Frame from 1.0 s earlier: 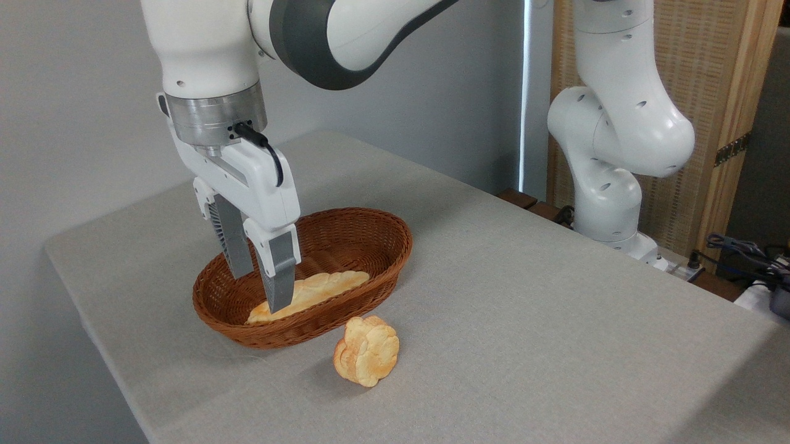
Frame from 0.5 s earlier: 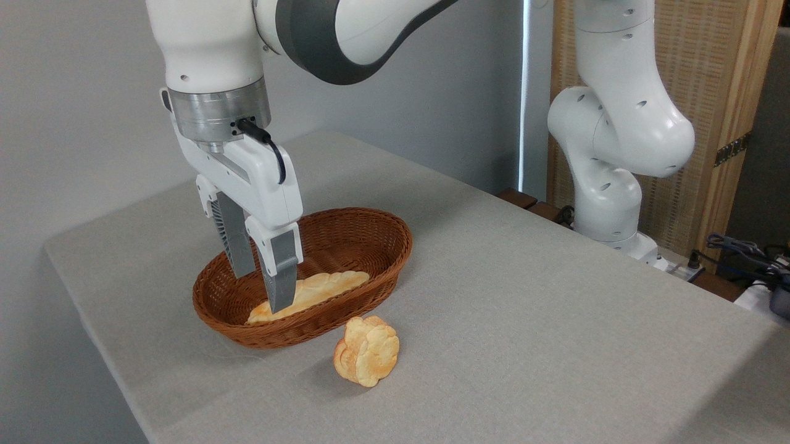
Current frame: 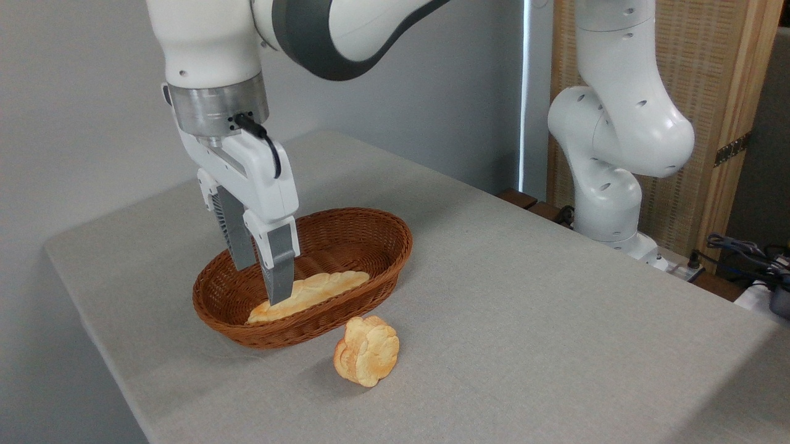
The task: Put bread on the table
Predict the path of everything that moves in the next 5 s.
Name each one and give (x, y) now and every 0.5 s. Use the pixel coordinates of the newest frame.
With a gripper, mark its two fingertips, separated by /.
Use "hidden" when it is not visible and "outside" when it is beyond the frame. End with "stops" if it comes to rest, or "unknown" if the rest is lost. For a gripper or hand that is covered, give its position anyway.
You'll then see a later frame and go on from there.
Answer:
long golden bread: (309, 297) (309, 297) (309, 297) (309, 298) (309, 300) (310, 305) (311, 304) (309, 298) (308, 302) (299, 292) (313, 281)
robot gripper: (280, 301)/(244, 266) (294, 298)/(260, 268) (297, 293)/(268, 263) (296, 305)/(267, 273) (295, 321)/(264, 287) (300, 324)/(269, 292) (307, 323)/(282, 298) (310, 320)/(292, 301) (306, 318)/(294, 303) (294, 301)/(285, 290) (308, 289)/(298, 276)

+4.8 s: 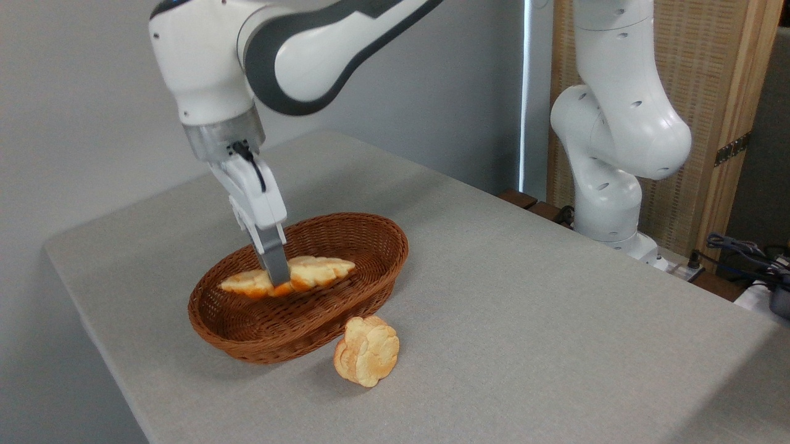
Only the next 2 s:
long golden bread: (288, 276) (351, 287) (415, 298) (436, 316) (427, 339)
robot gripper: (281, 284)/(273, 273) (349, 298)/(335, 282) (416, 311)/(397, 292) (405, 311)/(380, 284) (342, 302)/(310, 265)

